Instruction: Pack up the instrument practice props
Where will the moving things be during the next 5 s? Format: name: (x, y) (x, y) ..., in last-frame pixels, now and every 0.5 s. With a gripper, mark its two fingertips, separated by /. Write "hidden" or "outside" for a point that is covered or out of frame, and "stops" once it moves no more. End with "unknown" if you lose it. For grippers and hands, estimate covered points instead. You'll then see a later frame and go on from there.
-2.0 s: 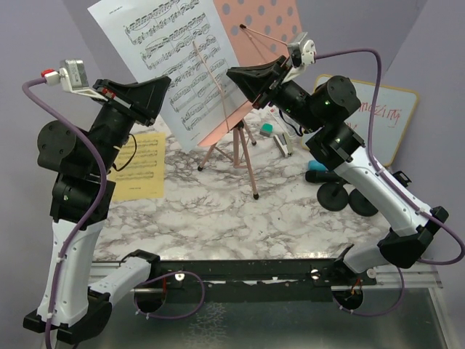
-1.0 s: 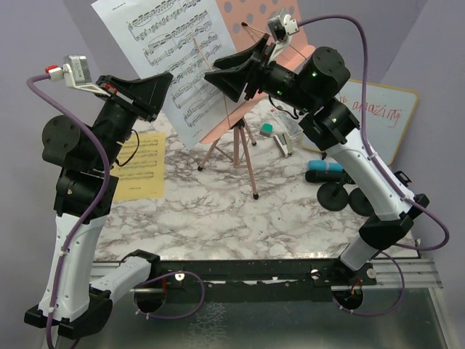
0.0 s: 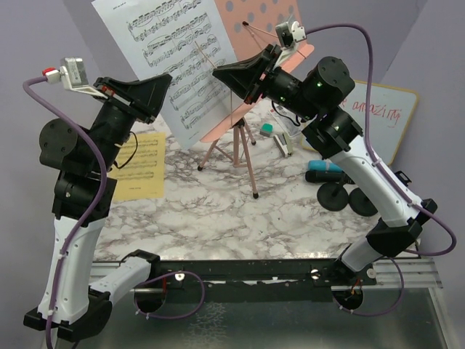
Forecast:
white sheet music page: (177, 60) (172, 63) (156, 65) (127, 71) (97, 86) (107, 119) (137, 129) (163, 118) (167, 137) (156, 165) (138, 168)
robot's left gripper: (165, 73)/(167, 73) (159, 74)/(160, 74) (141, 75)/(141, 75) (108, 87)/(108, 87) (75, 115)/(75, 115) (116, 120)/(116, 120) (149, 120)/(149, 120) (171, 99)/(171, 99) (147, 125)/(147, 125) (136, 153)/(136, 153) (122, 153)/(122, 153)
robot's right gripper: (216, 69)/(216, 69) (216, 68)/(217, 67) (220, 68)/(220, 67) (222, 67)/(223, 66) (221, 69)/(226, 64) (227, 88)/(243, 70) (278, 126)/(302, 102) (308, 151)/(335, 136) (310, 158)/(335, 144) (310, 162)/(334, 147) (308, 164)/(332, 149)

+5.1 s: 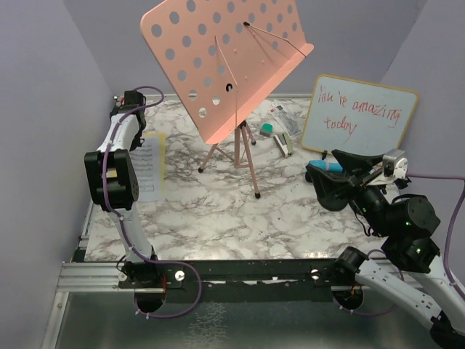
robot's left gripper: (122, 152)/(122, 152) (125, 150)/(125, 150) (127, 150)/(127, 150) (126, 152)/(126, 152) (116, 150)/(122, 151) (105, 151)/(120, 152) (136, 149)/(157, 146) (155, 159)/(178, 158) (147, 160)/(170, 159) (141, 160)/(164, 159) (156, 150)/(180, 146)
robot's right gripper: (308, 163)/(332, 149) (305, 163)/(329, 149) (305, 163)/(329, 149) (304, 163)/(328, 149) (302, 163)/(326, 149) (299, 164)/(323, 149) (282, 172)/(306, 158) (280, 172)/(303, 159) (279, 172)/(302, 159) (278, 172)/(302, 159) (266, 174)/(288, 159)

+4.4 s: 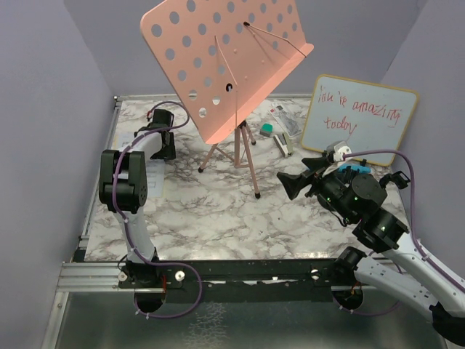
pink perforated music stand: (227, 79) (227, 79) (227, 79) (227, 79) (227, 79) (243, 75) (256, 70) (225, 70) (219, 70) stops
robot's left gripper: (141, 160)/(164, 159) (149, 155)/(173, 152) (181, 147)/(201, 142) (196, 140)/(214, 139) (198, 141)/(217, 141) (185, 146)/(206, 141) (165, 151)/(188, 145) (183, 156)/(203, 152) (184, 155)/(204, 151) (178, 142)/(200, 141) (176, 143)/(199, 147)
robot's right gripper: (278, 172)/(302, 159) (271, 173)/(293, 158) (252, 173)/(273, 158) (240, 146)/(260, 135) (236, 140)/(242, 136) (238, 139)/(242, 138) (244, 134)/(248, 135) (234, 137)/(238, 137) (220, 151)/(239, 146) (240, 135)/(259, 124) (228, 116)/(244, 100)

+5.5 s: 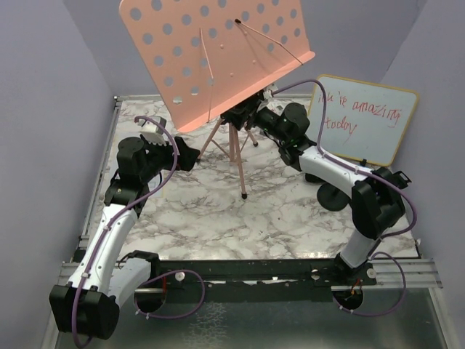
pink perforated music stand: (219, 69) (227, 69) (244, 68) (244, 70) (245, 72) (246, 73) (247, 73) (247, 73) (243, 74) stops
robot's left gripper: (176, 146)/(199, 150) (181, 141)/(202, 145) (208, 139)/(225, 146) (216, 136)/(232, 149) (226, 126)/(236, 136) (237, 126)/(244, 135) (241, 129)/(243, 132) (241, 129)/(242, 130) (237, 133)/(237, 131) (231, 129)/(231, 121) (233, 132)/(234, 125)
robot's right gripper: (221, 110)/(228, 101) (230, 109)/(234, 105) (244, 112)/(249, 109) (244, 113)/(249, 110) stops

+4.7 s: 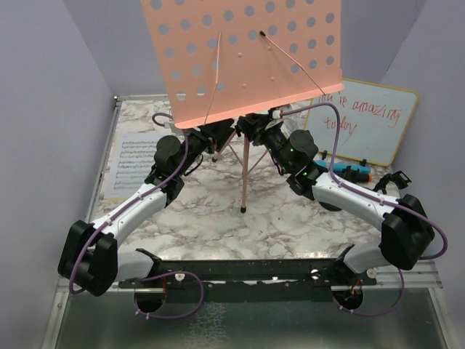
robot's left gripper: (232, 127)/(232, 119) (233, 130)/(235, 123) (238, 123)/(238, 123) (235, 125)/(235, 125) (229, 137)/(231, 127) (199, 131)/(222, 139) (207, 132)/(224, 157) (232, 131)/(239, 152) (239, 131)/(241, 144) (238, 130)/(240, 138) (237, 130)/(240, 137)

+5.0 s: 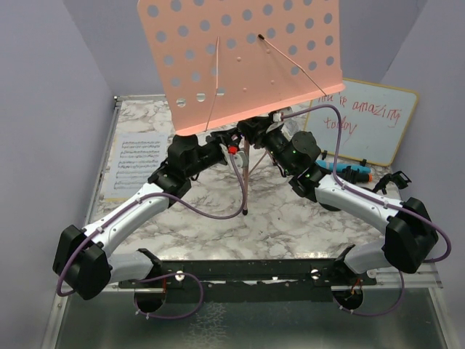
robot's left gripper: (237, 130)/(240, 137) (238, 132)/(243, 138) (241, 133)/(245, 135) (242, 137)/(243, 135) (240, 140)/(240, 136) (230, 141)/(233, 133) (234, 135)/(236, 129) (236, 131)/(237, 126) (237, 128)/(237, 128) (233, 133)/(232, 130) (228, 140)/(234, 137)

